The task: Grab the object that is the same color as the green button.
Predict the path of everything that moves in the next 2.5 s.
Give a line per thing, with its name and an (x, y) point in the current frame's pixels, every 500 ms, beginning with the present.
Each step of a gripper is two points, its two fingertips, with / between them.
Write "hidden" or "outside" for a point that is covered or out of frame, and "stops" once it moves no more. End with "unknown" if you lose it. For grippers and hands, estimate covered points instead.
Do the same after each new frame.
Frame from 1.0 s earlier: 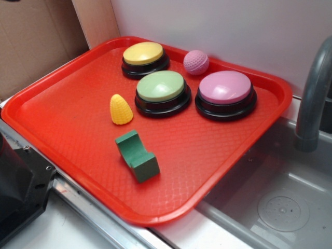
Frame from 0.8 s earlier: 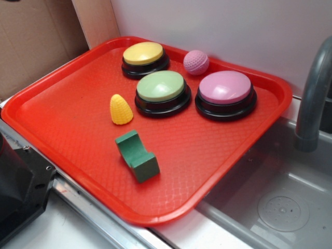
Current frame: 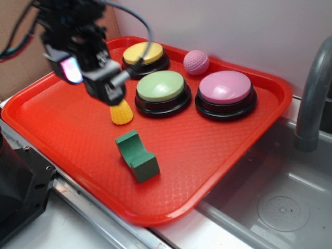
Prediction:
green arch block: (137, 157) (137, 157) (141, 162) (144, 166) (122, 131) (74, 81)
robot's right gripper: (82, 84)/(111, 99) (121, 106)/(120, 138) (145, 139)/(122, 175) (161, 154)/(135, 188) (128, 129)/(119, 152) (67, 76)/(73, 94)

